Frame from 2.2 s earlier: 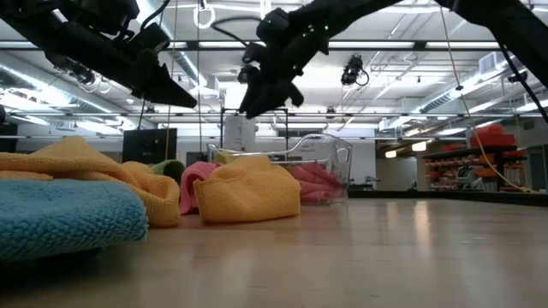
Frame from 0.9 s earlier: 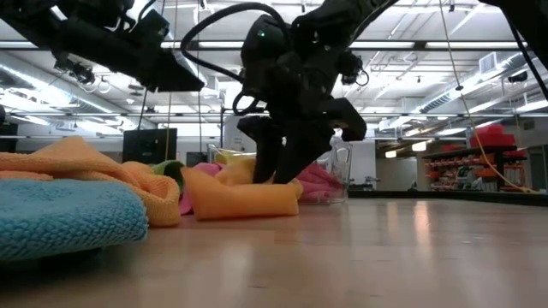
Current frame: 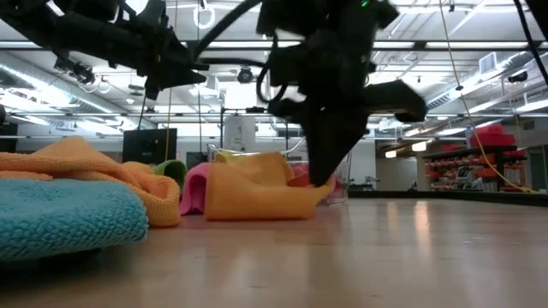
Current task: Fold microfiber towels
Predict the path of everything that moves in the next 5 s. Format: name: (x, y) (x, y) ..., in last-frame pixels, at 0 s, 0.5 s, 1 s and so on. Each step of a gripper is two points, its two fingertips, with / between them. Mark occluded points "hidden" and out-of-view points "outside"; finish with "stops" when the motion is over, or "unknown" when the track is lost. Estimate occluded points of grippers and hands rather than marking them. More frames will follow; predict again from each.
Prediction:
orange microfiber towel: (259, 190) (320, 140) (367, 101) (399, 92) (413, 112) (426, 143) (462, 199) (467, 208) stops
pink microfiber towel: (211, 189) (249, 182) (271, 188) (278, 197) stops
green microfiber towel: (181, 177) (194, 178) (201, 178) stops
robot's left gripper: (207, 80)/(210, 68) (216, 87)/(217, 72) (221, 68)/(220, 50) (223, 64)/(222, 46) (223, 66)/(224, 50) (223, 66)/(224, 50) (224, 59)/(225, 42) stops
robot's right gripper: (318, 185)/(317, 184) (410, 128)/(409, 128) outside outside (387, 3)/(387, 3) outside outside (501, 28)/(432, 58) (546, 191)/(440, 184) (539, 271)/(478, 254) (513, 253)/(509, 252)

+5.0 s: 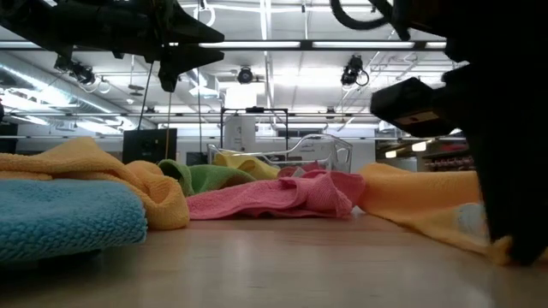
orange microfiber towel: (467, 208) (481, 130) (497, 131) (499, 133) (487, 133) (477, 129) (462, 128) (445, 128) (457, 119) (477, 98) (510, 56)
robot's left gripper: (225, 55)/(225, 39) (224, 46)/(221, 27) (283, 24)/(284, 5) (374, 10)/outside outside (409, 5)/outside (405, 70)/(419, 57) (373, 150)/(382, 147) (354, 144)/(355, 144) outside outside
robot's right gripper: (513, 253)/(509, 252) outside outside outside outside outside outside outside outside outside outside

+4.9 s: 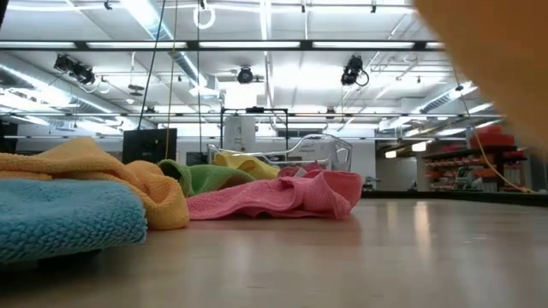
orange microfiber towel: (518, 47) (478, 91) (438, 135) (398, 180) (401, 175) (430, 190) (461, 203) (454, 218) (447, 222) stops
robot's left gripper: outside (312, 15)/(312, 11) (287, 68)/(287, 65) (310, 83)/(311, 82) (369, 59)/(370, 57) (462, 94)/(468, 88) outside outside outside (429, 173)/(441, 172) (354, 183)/(341, 200)
robot's right gripper: outside outside (411, 83)/(411, 83) (399, 110)/(399, 109) (425, 121)/(425, 121) (479, 121)/(478, 120) (518, 125)/(518, 125) outside/(528, 129) outside (545, 76)/(511, 84) (514, 56)/(482, 69)

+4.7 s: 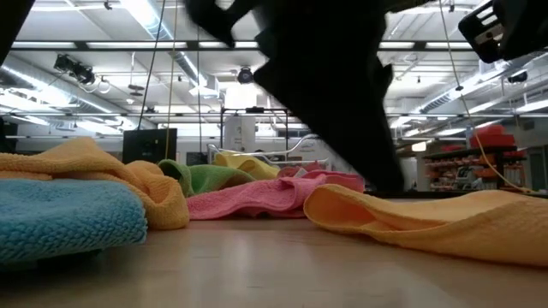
orange microfiber towel: (447, 222) (447, 222) (447, 222) (445, 221) (439, 219) (434, 216) (432, 221) stops
robot's left gripper: (401, 185)/(399, 191) (358, 170)/(340, 193) (380, 174)/(361, 201) (375, 193)/(369, 203) (360, 155)/(359, 157) (310, 170)/(308, 173) (311, 170)/(304, 178) (271, 179)/(261, 189) (234, 174)/(221, 183) (210, 106)/(202, 109) (189, 57)/(183, 56)
robot's right gripper: (544, 40)/(504, 57) (503, 59)/(475, 72) (497, 53)/(474, 65) (496, 56)/(473, 67) (497, 58)/(474, 69) (497, 58)/(474, 69) (524, 67)/(487, 82) outside/(497, 94) outside/(515, 42) outside outside/(459, 113)

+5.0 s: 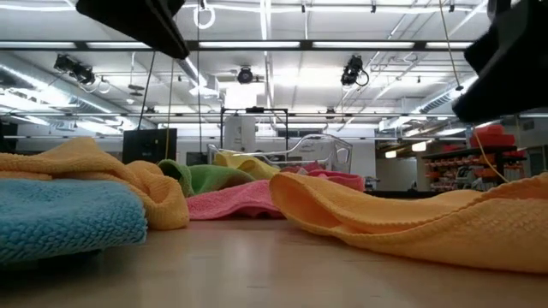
orange microfiber towel: (432, 222) (432, 222) (437, 224) (438, 153) (436, 114) (433, 110) (430, 110) (443, 99) (455, 93) (443, 105) (381, 107)
robot's left gripper: (189, 57)/(183, 56) (186, 42)/(182, 39) (199, 34)/(196, 30) (257, 77)/(252, 75) (327, 18)/outside (346, 27)/(360, 3) (342, 75)/(352, 62) (330, 78)/(331, 76) outside (364, 14)/(364, 12) (354, 37)/(354, 36)
robot's right gripper: outside/(459, 113) (544, 220)/(465, 205) (526, 240)/(521, 238) (537, 20)/(532, 23) outside outside outside outside/(412, 1) outside (464, 11)/(462, 12) (422, 33)/(421, 33)

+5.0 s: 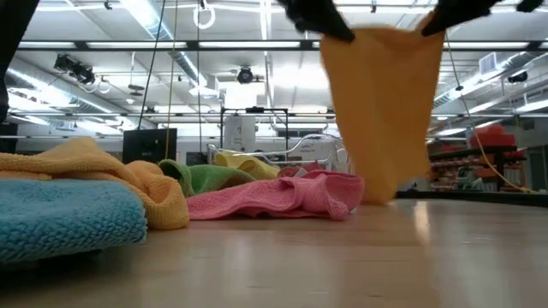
orange microfiber towel: (381, 107) (451, 154) (478, 154) (493, 149) (489, 169) (476, 192) (473, 198) (471, 206) stops
robot's left gripper: (354, 37)/(354, 36) (406, 100)/(406, 99) (466, 115)/(468, 113) (509, 56)/(510, 50) (456, 83)/(456, 81) (425, 145)/(426, 146) (416, 169)/(416, 170) (404, 187)/(407, 191) (418, 151)/(425, 155) (414, 169)/(403, 185) (415, 195)/(384, 216)
robot's right gripper: (422, 33)/(421, 33) (521, 108)/(517, 109) outside outside outside outside outside outside/(545, 183) outside/(528, 151) outside outside/(536, 117)

